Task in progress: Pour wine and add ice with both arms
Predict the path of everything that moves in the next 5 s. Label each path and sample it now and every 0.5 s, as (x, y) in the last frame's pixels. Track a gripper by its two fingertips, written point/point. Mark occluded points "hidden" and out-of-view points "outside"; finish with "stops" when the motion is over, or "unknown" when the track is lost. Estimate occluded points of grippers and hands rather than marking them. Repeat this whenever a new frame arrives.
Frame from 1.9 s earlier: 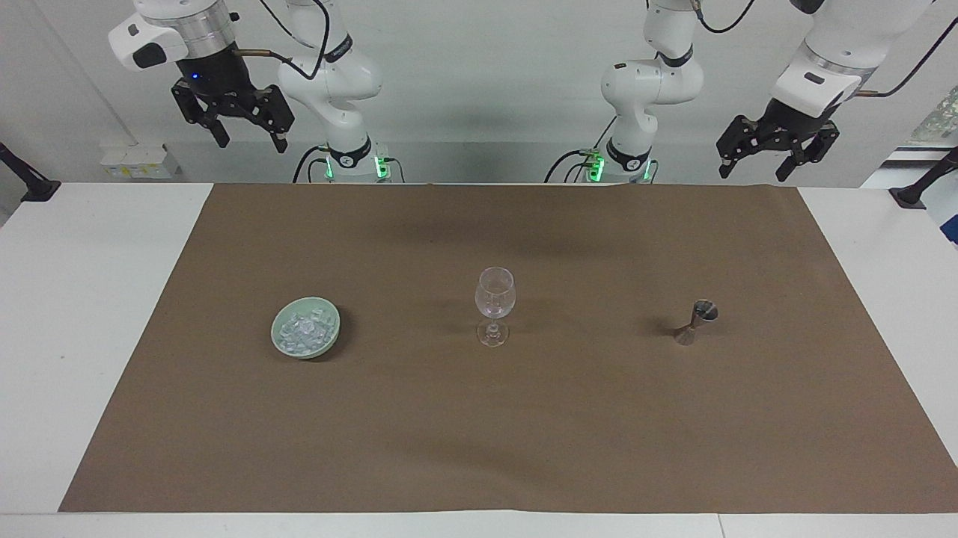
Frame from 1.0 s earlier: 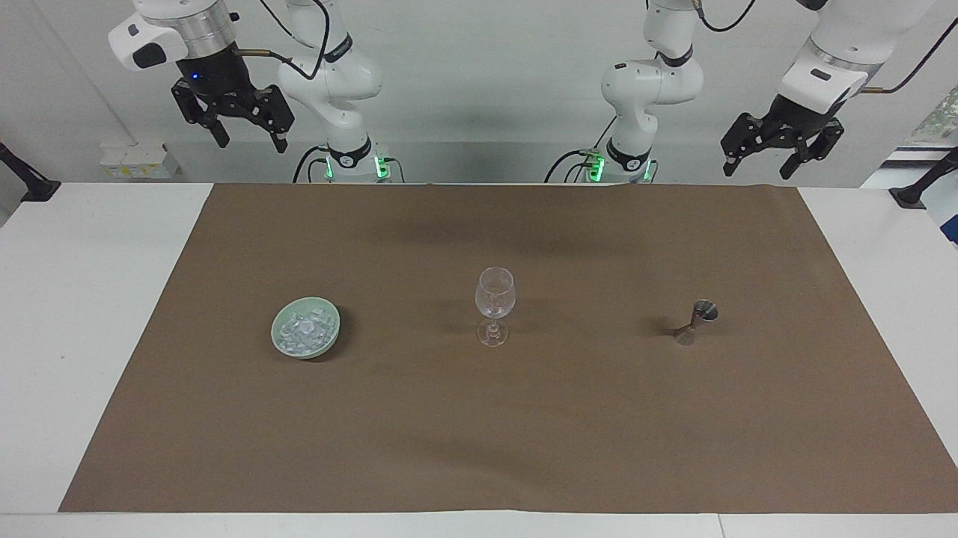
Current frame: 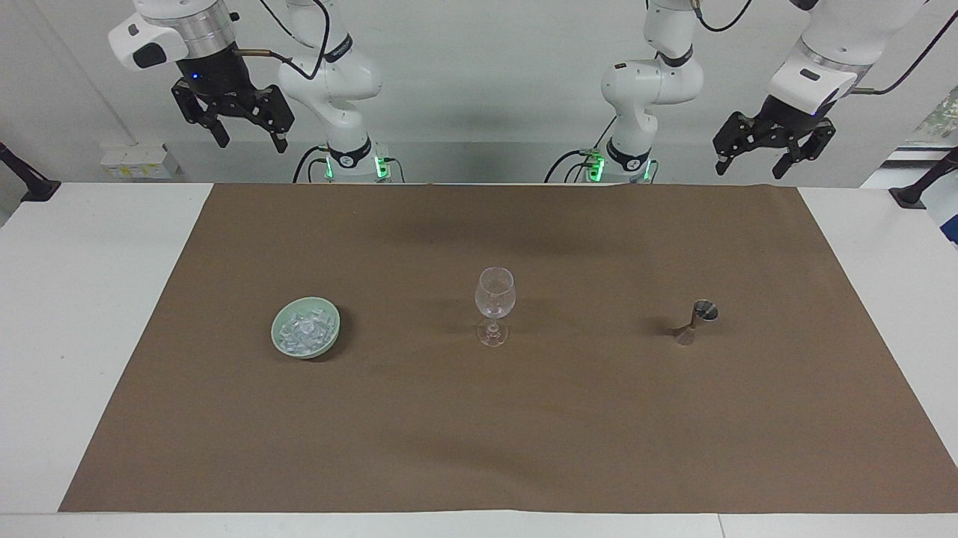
robot's left gripper: (722, 171)/(775, 174) (712, 162)/(765, 166) (721, 158)/(775, 161) (721, 155)/(774, 158) (732, 167)/(782, 168) (730, 193)/(775, 189) (728, 216)/(768, 206) (737, 230)/(763, 211) (747, 246)/(758, 220) (744, 267)/(744, 234) (755, 289)/(746, 251)

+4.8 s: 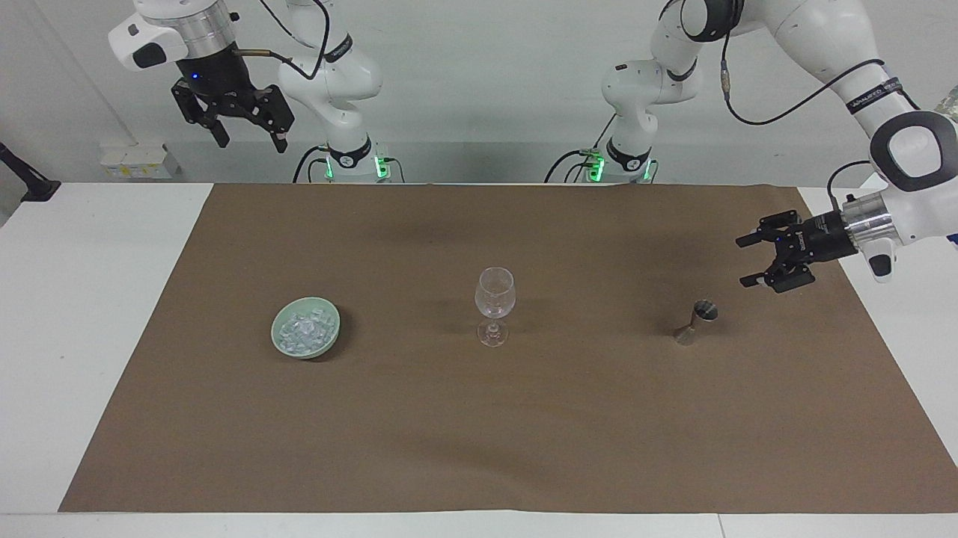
robot's left gripper: (745, 283)/(739, 246) (759, 304)/(746, 266) (754, 325)/(739, 285) (746, 338)/(730, 298) (729, 339)/(715, 301) (724, 342)/(709, 305) (718, 343)/(703, 306) (709, 344)/(695, 307) (705, 344)/(691, 307) (703, 343)/(691, 308) (696, 339)/(687, 315)

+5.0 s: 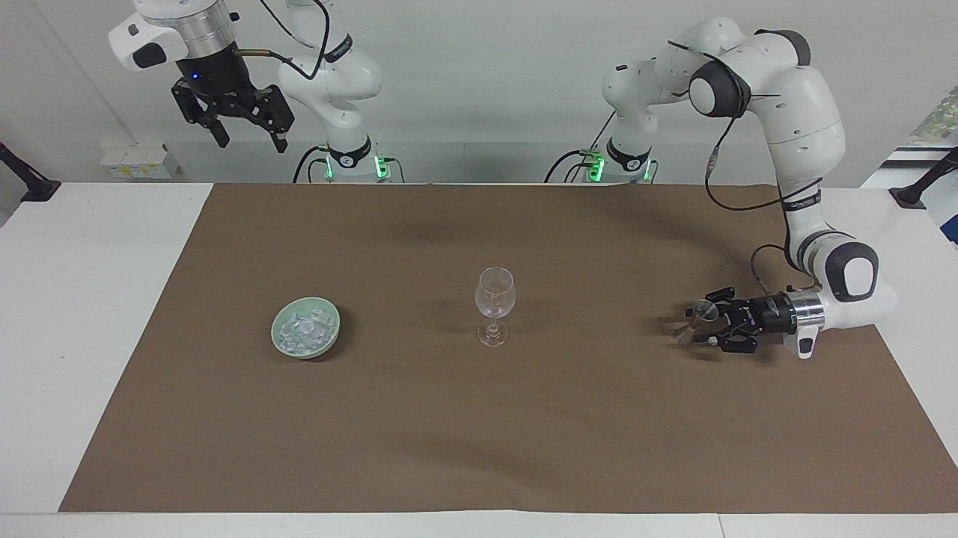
metal jigger: (696, 321) (696, 321) (696, 322) (696, 324) (698, 322) (702, 316) (710, 309) (715, 297) (710, 286) (697, 275) (670, 268)
robot's left gripper: (696, 340)/(687, 314) (695, 337)/(688, 318) (694, 334)/(689, 320) (693, 332)/(689, 323) (696, 330)/(692, 321) (698, 324)/(695, 315) (708, 318)/(704, 309) (715, 308)/(711, 298) (710, 296)/(707, 285) (696, 283)/(693, 272) (667, 280)/(664, 268)

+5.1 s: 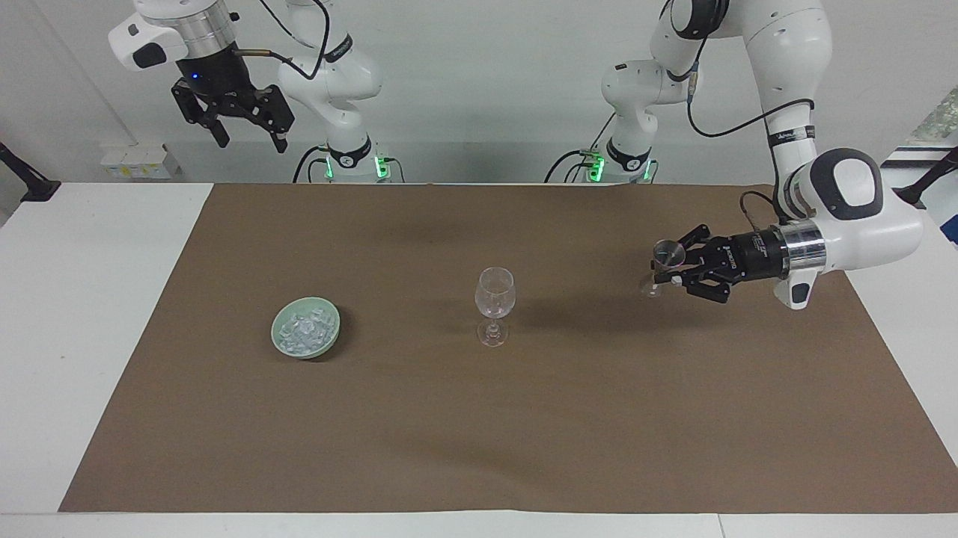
metal jigger: (662, 267) (629, 270) (598, 272) (572, 273) (551, 266) (537, 261) (531, 258) (534, 259) (537, 262) (531, 263) (528, 264)
robot's left gripper: (657, 279)/(654, 267) (623, 283)/(620, 271) (592, 284)/(589, 273) (566, 290)/(563, 279) (550, 278)/(547, 268) (535, 276)/(532, 265) stops

